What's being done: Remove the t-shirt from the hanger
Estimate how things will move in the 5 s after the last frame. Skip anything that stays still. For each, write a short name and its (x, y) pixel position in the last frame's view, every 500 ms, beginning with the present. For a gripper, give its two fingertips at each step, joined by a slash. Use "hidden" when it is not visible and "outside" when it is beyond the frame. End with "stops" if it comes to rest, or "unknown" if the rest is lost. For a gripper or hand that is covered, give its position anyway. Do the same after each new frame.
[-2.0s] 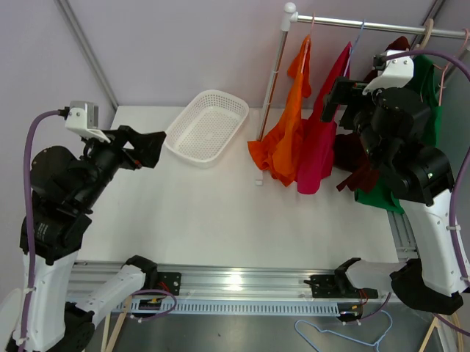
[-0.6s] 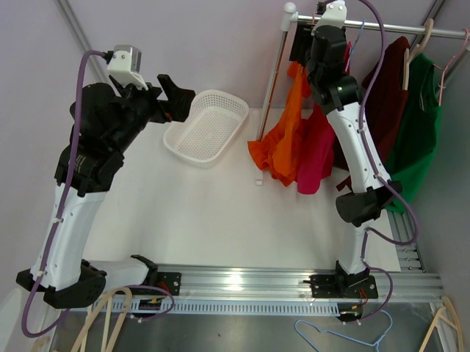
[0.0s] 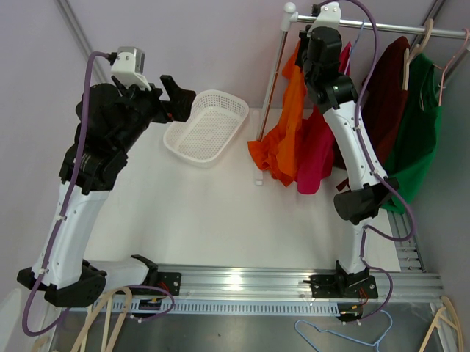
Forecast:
orange t-shirt: (284, 133) (284, 131) (284, 146) (281, 154) (280, 161) (278, 165) (278, 169) (278, 178) (281, 172) (274, 178) (244, 154)
pink wire hanger: (304, 66) hidden hidden (307, 106) hidden hidden hidden (311, 98) (312, 102) (309, 138) (329, 136)
robot's left gripper: (163, 90)/(194, 92) (163, 93)/(194, 97) (190, 112)/(220, 131) (242, 157)/(263, 186) (259, 166)/(278, 197) (256, 169)/(278, 200) (268, 177)/(276, 186) (270, 202)/(270, 202) (270, 229)/(270, 229) (262, 169)/(262, 169) (217, 98)/(217, 98)
robot's right gripper: (306, 46)/(306, 46) (310, 35)/(310, 35) (324, 51)/(324, 51) (315, 72)/(315, 72) (310, 73)/(310, 73) (306, 72)/(306, 72) (304, 73)/(304, 73) (316, 65)/(316, 65) (331, 63)/(331, 63) (308, 96)/(308, 96) (339, 92)/(339, 92)

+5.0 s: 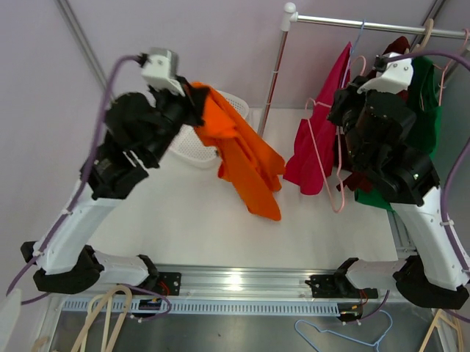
orange t-shirt: (242, 153) (153, 110) (200, 96) (210, 104) (202, 93) (184, 103) (190, 119) (198, 136) stops
pink wire hanger: (330, 136) (304, 116) (312, 99) (316, 91) (314, 87) (314, 86) (319, 76) (316, 68) (304, 69) (299, 73) (298, 73)
robot's left gripper: (208, 88)/(208, 88) outside outside (173, 23)/(173, 23) outside outside (187, 64)/(187, 64) (210, 121)/(210, 121) (199, 147)/(219, 140) (198, 113)/(222, 107) (209, 105)/(237, 103)
robot's right gripper: (338, 91)/(338, 91) (312, 64)/(312, 64) (323, 51)/(323, 51) (328, 49)/(328, 49) (325, 46)/(325, 46) (324, 45)/(324, 45) (325, 30)/(325, 30) (316, 26)/(316, 26) (301, 32)/(301, 32) (292, 38)/(303, 38) (322, 38)/(340, 40)

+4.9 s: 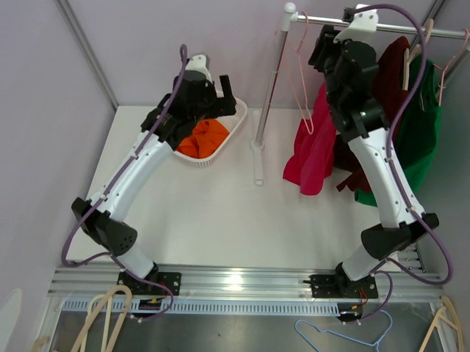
pink wire hanger: (298, 73) (297, 73) (297, 73) (297, 72) (295, 68) (291, 64) (295, 62) (297, 62) (296, 65) (296, 69) (295, 71)
blue wire hanger: hidden hidden (348, 67) (345, 67) (344, 69) (344, 67) hidden hidden hidden (352, 69) (351, 87)
robot's left gripper: (207, 104)/(234, 102) (232, 100)/(262, 107) (245, 98)/(274, 111) (245, 101)/(274, 114) (247, 101)/(276, 115) (248, 102)/(276, 116) (246, 101)/(275, 115) (246, 103)/(275, 117) (246, 103)/(275, 117) (252, 111)/(281, 129) (270, 173)/(291, 205)
robot's right gripper: (319, 40)/(336, 42) (353, 43)/(372, 49) (358, 53)/(372, 58) (350, 55)/(369, 62) (342, 55)/(362, 61) (344, 49)/(363, 55) (350, 50)/(357, 52) (351, 49)/(354, 50) (352, 49)/(352, 49) (353, 40)/(353, 40) (358, 76)/(358, 76)

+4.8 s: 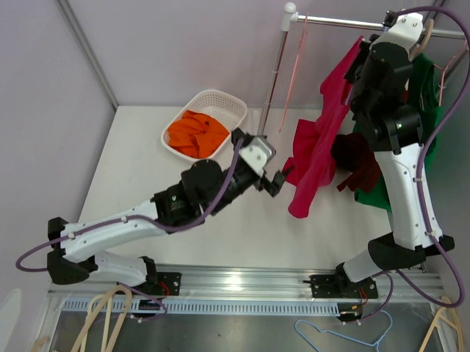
crimson t-shirt: (320, 133) (314, 147) (308, 160) (306, 166) (301, 180) (298, 186) (291, 193) (262, 189) (225, 139) (202, 94) (189, 105)
blue wire hanger: (352, 79) (347, 101) (342, 123) (340, 124) (339, 127) (333, 137) (349, 154) (346, 139) (339, 106) (325, 81) (316, 71)
robot's left gripper: (267, 137)/(294, 164) (275, 198)/(292, 231) (289, 188)/(308, 215) (306, 208)/(306, 208) (293, 250)/(293, 250) (300, 227)/(300, 227) (289, 204)/(289, 204) (235, 157)/(235, 157) (234, 54)/(234, 54) outside (161, 12)/(161, 12)
robot's right gripper: (363, 56)/(363, 56) (355, 88)/(355, 88) (347, 94)/(347, 94) (347, 94)/(347, 94) (359, 93)/(359, 93) (339, 100)/(339, 100) (354, 117)/(354, 117) (358, 102)/(358, 102) (351, 60)/(351, 60) (333, 44)/(333, 44) (328, 29)/(328, 29)

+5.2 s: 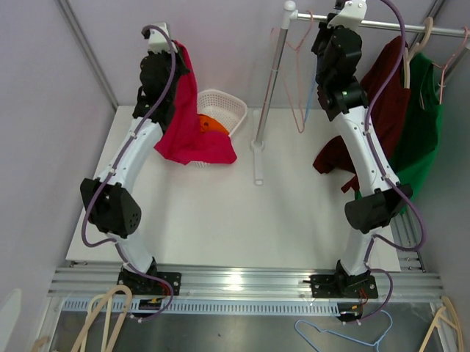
pink wire hanger: (294, 72) (301, 71) (297, 72) (299, 72) (300, 72) (302, 69) (303, 68) (303, 72) (305, 72) (303, 75) (299, 69)
crimson t-shirt: (187, 123) (196, 135) stops
blue wire hanger: (314, 69) (310, 68) (307, 70) (311, 73) (322, 71) (328, 70) (328, 70) (325, 70) (320, 72) (322, 75) (320, 71)
maroon t-shirt: (369, 123) (369, 123) (369, 123) (369, 123) (369, 123) (369, 123) (369, 123) (369, 123) (364, 120) (355, 120) (345, 111)
beige hanger: (413, 59) (413, 59) (413, 59) (413, 59) hidden hidden hidden hidden hidden hidden (374, 53)
robot's left gripper: (181, 48)/(181, 48) (201, 103)/(201, 103) (204, 129)/(215, 125) (187, 99)/(212, 93) (209, 76)/(242, 81) (221, 71)/(255, 80) (224, 71)/(258, 81) (232, 70)/(264, 82) (237, 71)/(269, 84) (249, 77)/(282, 93) (254, 93)/(287, 114)
robot's right gripper: (328, 26)/(328, 26) (318, 31)/(318, 31) (311, 34)/(311, 34) (314, 34)/(317, 35) (370, 41)/(389, 47) (386, 66)/(408, 75) (395, 70)/(419, 78) (401, 73)/(408, 76) (398, 65)/(398, 65) (374, 61)/(374, 61) (374, 68)/(374, 68)

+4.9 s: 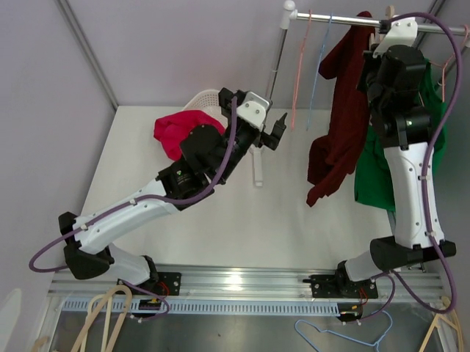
maroon t-shirt: (345, 110) (341, 115) (339, 127) (334, 145) (326, 153) (327, 148) (325, 149) (322, 157) (312, 191) (316, 181) (316, 172)
beige hanger: (375, 53) (372, 53) (379, 67) (373, 89) hidden (361, 106) (360, 106) (358, 108) (352, 125) (352, 135) (357, 145)
robot's left gripper: (252, 92)/(285, 112) (259, 107)/(291, 129) (267, 128)/(297, 154) (270, 144)/(297, 171) (290, 169)/(310, 201) (304, 173)/(320, 197) (306, 175)/(312, 182) (310, 194)/(310, 194) (303, 234)/(303, 234) (311, 207)/(311, 207) (306, 195)/(306, 195)
robot's right gripper: (371, 66)/(371, 66) (365, 61)/(366, 61) (372, 76)/(373, 76) (363, 89)/(363, 89) (336, 107)/(337, 107) (343, 108)/(344, 108) (343, 108)/(343, 108) (353, 106)/(353, 106) (361, 111)/(361, 111) (352, 117)/(353, 117) (347, 137)/(347, 137)

